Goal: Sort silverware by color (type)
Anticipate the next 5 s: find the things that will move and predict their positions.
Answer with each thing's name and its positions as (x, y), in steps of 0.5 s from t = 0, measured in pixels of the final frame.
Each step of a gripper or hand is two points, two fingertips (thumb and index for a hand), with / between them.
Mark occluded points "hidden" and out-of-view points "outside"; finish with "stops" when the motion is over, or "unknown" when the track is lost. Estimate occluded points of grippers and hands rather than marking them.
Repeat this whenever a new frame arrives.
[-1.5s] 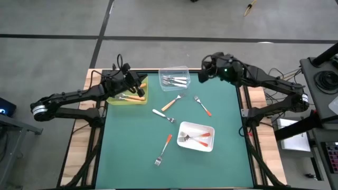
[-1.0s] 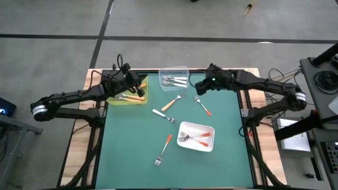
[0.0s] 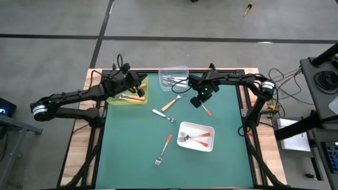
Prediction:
orange-handled fork: (203, 106) (204, 106) (204, 106) (204, 106) (200, 95) (196, 90) (193, 109) (201, 130) (200, 136) (198, 136) (196, 138)
robot's right gripper: (202, 101)/(203, 101) (198, 103)/(202, 100) (199, 104)/(201, 102) (201, 103)/(201, 103) (204, 94)/(204, 94) (192, 82)/(192, 82) (188, 107)/(188, 107) (198, 132)/(198, 132) (196, 137)/(196, 137) (195, 136)/(195, 136) (192, 137)/(191, 137)

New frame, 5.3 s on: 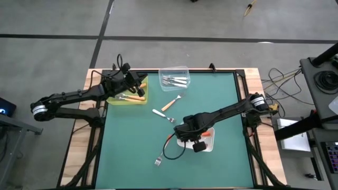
robot's left gripper: (148, 75)/(148, 75) (148, 75)/(148, 75) (148, 75)/(148, 75) (148, 75)/(148, 75) (152, 89)/(152, 89) (155, 101)/(155, 101) (160, 107)/(160, 107) (161, 111)/(162, 115) (162, 112)/(162, 118) (161, 115)/(161, 118) (161, 116)/(161, 116)
robot's right gripper: (192, 138)/(192, 137) (192, 138)/(192, 137) (192, 139)/(191, 137) (190, 131)/(189, 129) (185, 116)/(185, 116) (185, 109)/(185, 109) (190, 106)/(190, 105) stops

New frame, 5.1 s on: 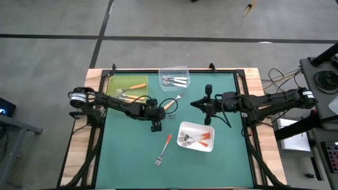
white-handled fork: (163, 115) (165, 116) (165, 116) (165, 116) (163, 116) (162, 116) (164, 121) (167, 118) (169, 111) stops
robot's left gripper: (161, 116)/(161, 116) (162, 113)/(162, 113) (161, 114)/(161, 115) (162, 116)/(163, 121) (162, 117)/(162, 118) (164, 114)/(164, 115) (163, 123)/(163, 123) (170, 115)/(170, 115) (171, 109)/(171, 110) stops
robot's right gripper: (190, 104)/(190, 104) (190, 104)/(190, 104) (190, 104)/(190, 104) (190, 104)/(190, 104) (190, 105)/(190, 105) (191, 109)/(191, 109) (190, 111)/(190, 110) (180, 112)/(179, 106) (171, 114)/(170, 107) (166, 110)/(166, 109) (166, 108)/(166, 108)

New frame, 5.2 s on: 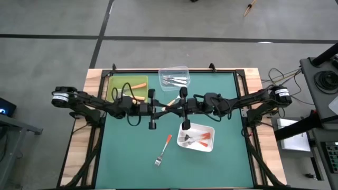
white-handled fork: (170, 108) (167, 85) (174, 84) stops
human hand: outside outside outside outside outside outside (197, 184)/(193, 176) (194, 180)/(190, 173) (193, 178)/(188, 169) stops
robot's left gripper: (171, 107)/(171, 110) (155, 85)/(159, 94) (141, 72)/(146, 80) (135, 69)/(140, 76) stops
robot's right gripper: (166, 108)/(166, 108) (169, 87)/(169, 87) (164, 65)/(164, 65) (162, 64)/(162, 64) (166, 66)/(166, 66) (166, 68)/(166, 68) (172, 70)/(172, 70) (173, 77)/(173, 77) (174, 78)/(174, 78) stops

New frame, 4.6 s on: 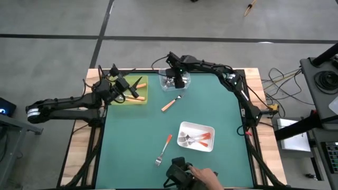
human hand: (193, 176)/(189, 166) (193, 176)/(189, 167) (194, 178)/(190, 170) (195, 180)/(191, 171) (197, 182)/(193, 174) (198, 184)/(194, 176) outside outside outside outside outside
robot's left gripper: (136, 69)/(142, 76) (136, 69)/(142, 76) (136, 69)/(142, 76) (136, 69)/(142, 76) (136, 69)/(142, 76) (136, 69)/(142, 76) (137, 69)/(143, 76) (144, 82)/(147, 90) (142, 91)/(144, 99) (145, 98)/(146, 107) (145, 100)/(146, 108)
robot's right gripper: (174, 79)/(174, 76) (175, 81)/(174, 77) (174, 79)/(174, 78) (174, 78)/(174, 77) (176, 80)/(176, 79) (176, 81)/(176, 78) (176, 85)/(177, 82) (170, 108)/(169, 105) (162, 141)/(161, 138) (166, 154)/(164, 150) (163, 154)/(161, 149)

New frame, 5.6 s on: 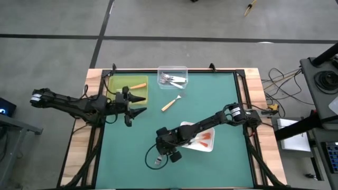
orange-handled fork: (164, 150) (165, 150) (161, 148) (158, 145) (157, 142) (168, 135) (179, 129) (189, 127) (194, 129) (196, 132) (196, 134)
robot's left gripper: (146, 99)/(147, 108) (146, 99)/(147, 107) (145, 99)/(146, 107) (143, 98)/(144, 106) (139, 103)/(139, 112) stops
robot's right gripper: (164, 151)/(162, 146) (164, 154)/(162, 150) (163, 152)/(163, 152) (158, 150)/(158, 150) (157, 141)/(157, 141) (171, 131)/(171, 131) (178, 127)/(178, 127) (190, 126)/(190, 126) (195, 130)/(195, 130) (195, 131)/(195, 131) (196, 135)/(196, 135)

